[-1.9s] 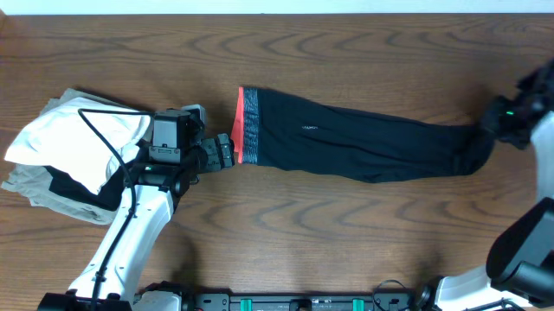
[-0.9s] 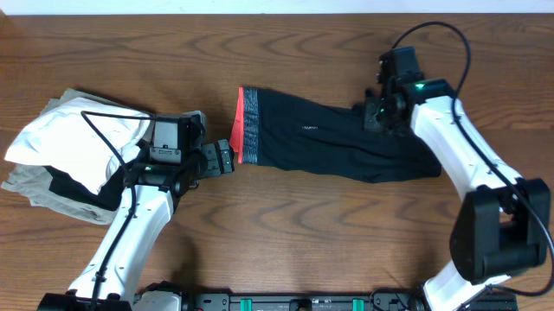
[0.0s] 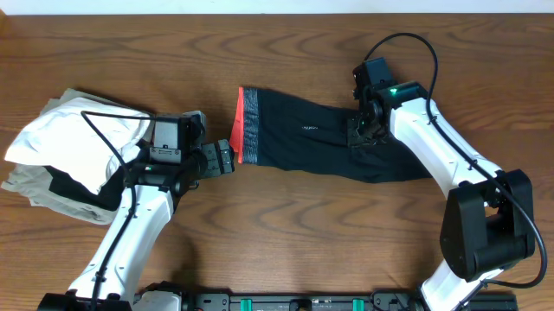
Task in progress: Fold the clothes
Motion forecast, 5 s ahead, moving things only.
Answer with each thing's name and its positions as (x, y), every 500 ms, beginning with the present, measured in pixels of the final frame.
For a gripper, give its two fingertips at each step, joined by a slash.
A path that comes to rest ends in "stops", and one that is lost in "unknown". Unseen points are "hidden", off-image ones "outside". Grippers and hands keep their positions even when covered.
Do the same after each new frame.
black leggings with red waistband: (329, 138) (329, 138) (329, 138) (327, 140) (327, 140) (329, 141) (321, 146) (283, 147) (290, 148) (303, 149) (317, 146)
robot's left gripper: (196, 156)/(232, 151) (196, 155)/(232, 149) (196, 155)/(232, 149) (197, 155)/(233, 150) (214, 144)/(246, 140) (242, 141)/(257, 140) (250, 152)/(250, 152) (194, 127)/(195, 127) (235, 132)/(236, 132) (279, 140)/(280, 140) (312, 127)/(312, 127)
robot's right gripper: (352, 140)/(368, 140) (354, 123)/(374, 123) (357, 144)/(371, 144) (356, 154)/(367, 153) (399, 129)/(419, 132) (416, 135)/(437, 139) (417, 138)/(437, 141) (442, 138)/(462, 144) (457, 141)/(477, 149) (451, 150)/(469, 158) (447, 153)/(465, 160)

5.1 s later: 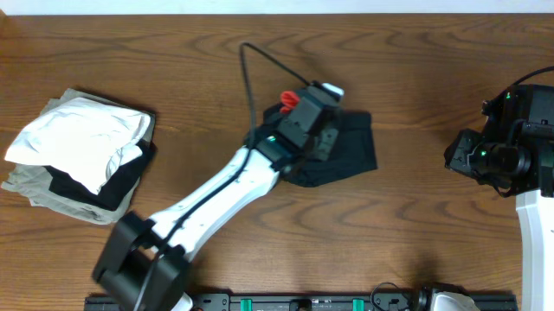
black leggings with red waistband: (320, 145) (333, 146) (346, 147) (351, 147) (352, 147) (353, 147) (359, 147) (385, 149) (403, 151) (407, 152) (409, 152)
robot's left gripper: (324, 125)/(325, 125) (354, 150)/(355, 151) (380, 136)/(403, 160) (360, 136)/(382, 162) (268, 107)/(302, 120) (250, 113)/(284, 121) (249, 114)/(283, 123) (249, 116)/(283, 124) (247, 119)/(281, 128) (246, 122)/(280, 130) (246, 123)/(280, 132)
robot's right gripper: (447, 153)/(465, 160) (446, 153)/(464, 160) (445, 153)/(463, 160) (441, 151)/(461, 160) (402, 156)/(425, 162) (369, 164)/(391, 168) (376, 163)/(376, 163) (428, 161)/(430, 162) (435, 180)/(443, 186) (450, 151)/(468, 162) (454, 140)/(483, 160)

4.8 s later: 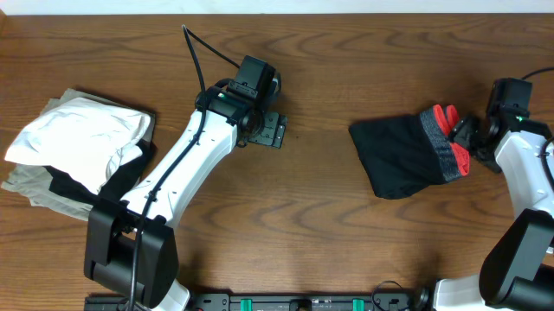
black leggings with red waistband: (409, 152) (409, 152) (409, 152) (409, 152) (409, 152) (407, 152) (377, 155) (371, 157) (366, 159) (361, 161) (362, 161)
robot's left gripper: (246, 124)/(280, 132) (246, 123)/(280, 132) (245, 124)/(280, 133) (245, 124)/(280, 133) (244, 124)/(284, 134) (247, 124)/(286, 136) (247, 124)/(286, 136) (251, 128)/(289, 140) (269, 137)/(305, 150) (294, 149)/(326, 166) (307, 158)/(336, 174)
robot's right gripper: (459, 137)/(488, 157) (455, 124)/(457, 126) (443, 134)/(443, 134) (448, 137)/(448, 137) (460, 125)/(460, 125) (441, 138)/(441, 138) (387, 128)/(387, 128) (359, 132)/(359, 132) (387, 135)/(387, 135) (390, 156)/(390, 156) (391, 158)/(391, 158)

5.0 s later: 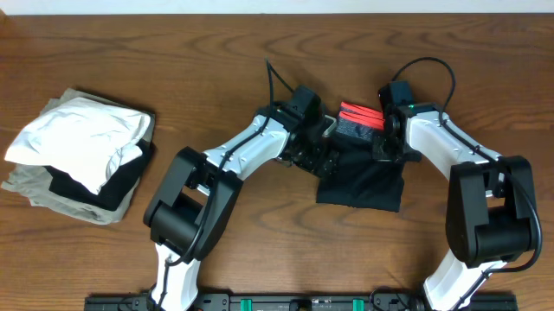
black leggings with red waistband: (362, 161) (367, 162) (374, 169) (357, 171) (339, 172) (336, 173) (335, 173) (336, 171) (335, 171) (340, 175) (344, 180)
robot's left gripper: (307, 158)/(336, 174) (341, 176)/(367, 195) (359, 189)/(367, 196) (353, 195)/(354, 195) (305, 183)/(308, 184) (297, 182)/(321, 188) (300, 176)/(329, 185) (314, 177)/(342, 190) (310, 175)/(342, 183) (321, 166)/(351, 170) (337, 184)/(338, 184)
robot's right gripper: (391, 158)/(391, 158) (391, 157)/(391, 157) (392, 157)/(392, 157) (396, 159)/(396, 159) (434, 122)/(434, 122) (397, 143)/(397, 143) (371, 154)/(371, 154) stops

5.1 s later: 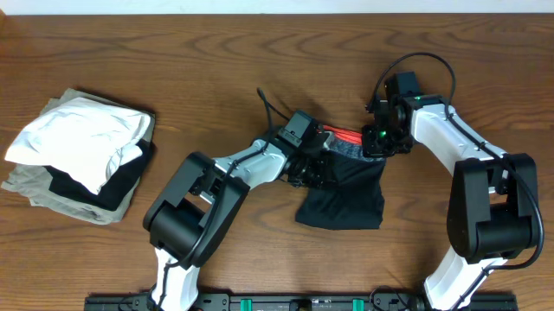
black leggings with red waistband: (343, 180) (273, 162) (184, 115) (102, 116) (92, 139) (89, 150) (87, 154) (85, 157) stops
robot's left gripper: (334, 184)/(336, 184) (270, 160)/(271, 160) (187, 103)/(188, 103) (89, 87)/(91, 86) (63, 130)/(71, 124) (35, 164)/(60, 132) (27, 162)/(41, 129) (86, 113)/(87, 112) (92, 140)/(94, 133) (97, 124)/(102, 109) (143, 102)/(179, 95)
robot's right gripper: (368, 153)/(368, 153) (407, 117)/(407, 117) (428, 129)/(428, 129) (425, 132)/(425, 132) (426, 134)/(426, 134) (426, 134)/(426, 134) (428, 135)/(428, 135) (431, 136)/(431, 136) (430, 139)/(430, 139) (425, 139)/(437, 138) (408, 110)/(456, 108)

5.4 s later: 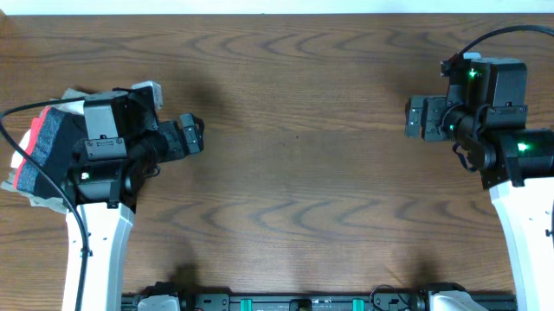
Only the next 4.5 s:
robot's left gripper: (159, 129)/(201, 122) (142, 175)/(194, 171) (128, 218)/(183, 218) stops
robot's right gripper: (408, 107)/(459, 107) (422, 156)/(467, 162) (430, 216)/(482, 224) (431, 218)/(482, 227) (439, 207)/(492, 212) (423, 169)/(474, 171) (404, 174)/(452, 173) stops

